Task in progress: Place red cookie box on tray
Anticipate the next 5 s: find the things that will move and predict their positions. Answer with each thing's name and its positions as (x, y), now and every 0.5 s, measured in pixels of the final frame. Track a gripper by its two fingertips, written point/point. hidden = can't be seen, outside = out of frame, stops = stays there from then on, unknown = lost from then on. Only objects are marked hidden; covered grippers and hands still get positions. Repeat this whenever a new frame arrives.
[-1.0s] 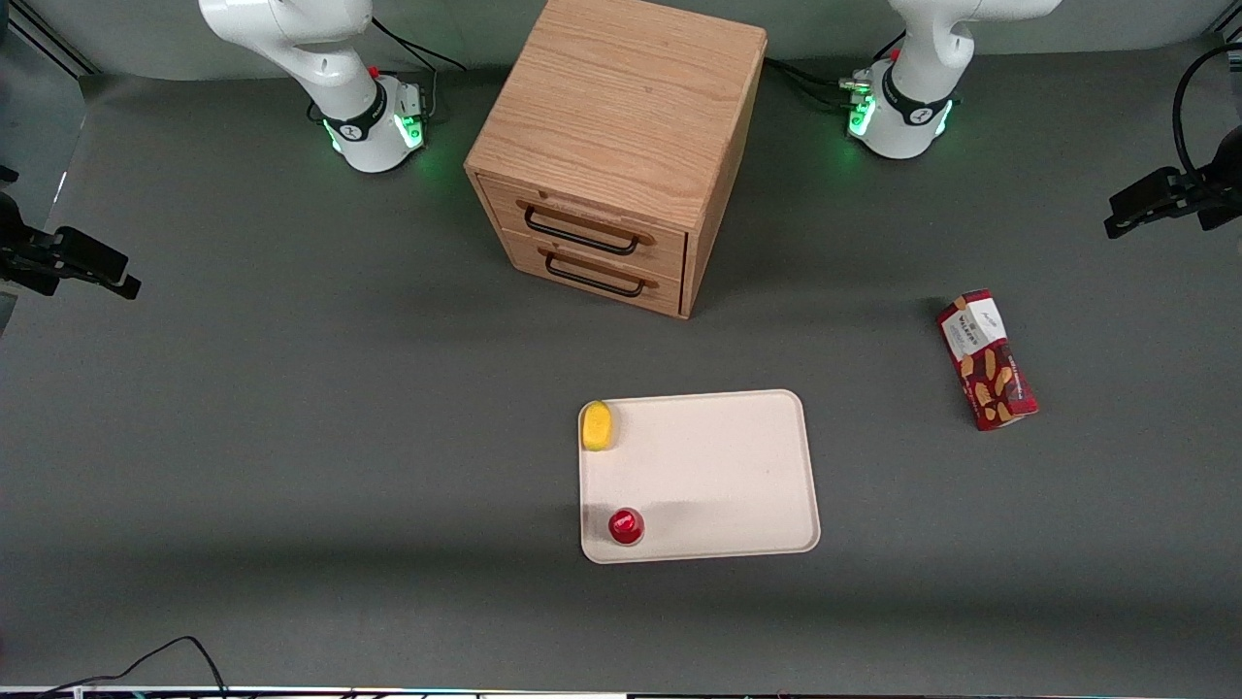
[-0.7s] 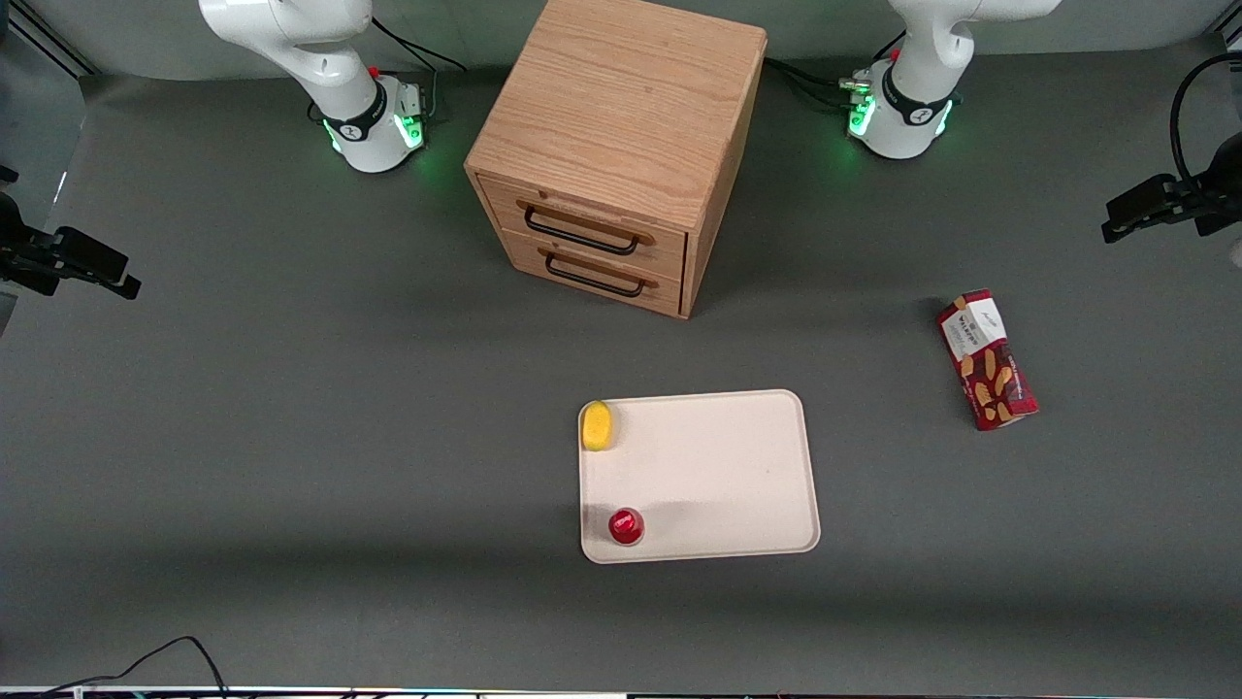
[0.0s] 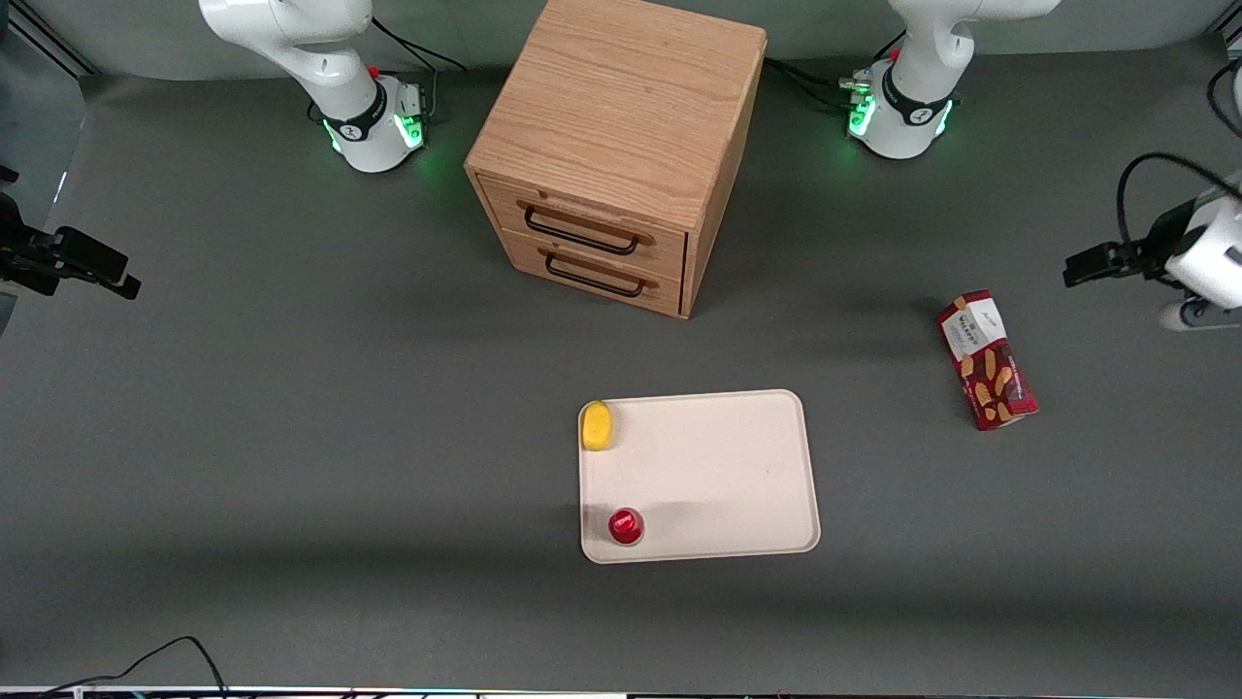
red cookie box: (988, 361) (988, 361) (988, 361) (993, 355) (979, 345) (923, 347) (807, 415) (765, 458) stops
gripper: (1069, 280)/(1141, 273) (1004, 327)/(1061, 319) (974, 362)/(1018, 353) (981, 362)/(988, 361) (1019, 330)/(1027, 329) (946, 333)/(955, 331) (780, 426)/(787, 423) (762, 464)/(768, 462) (760, 468)/(777, 463) (754, 467)/(805, 450) (792, 411)/(853, 392)

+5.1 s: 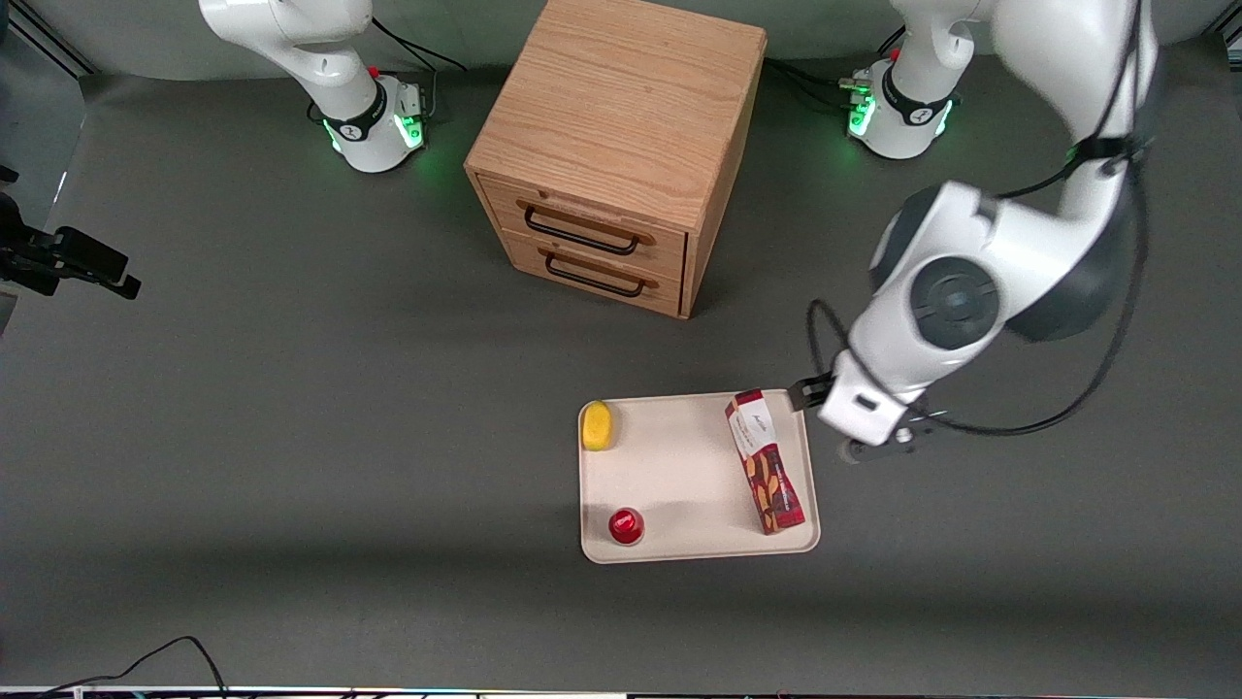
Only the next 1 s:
gripper: (808, 402)/(871, 384) (975, 332)/(1052, 323) (1091, 240)/(1175, 238)

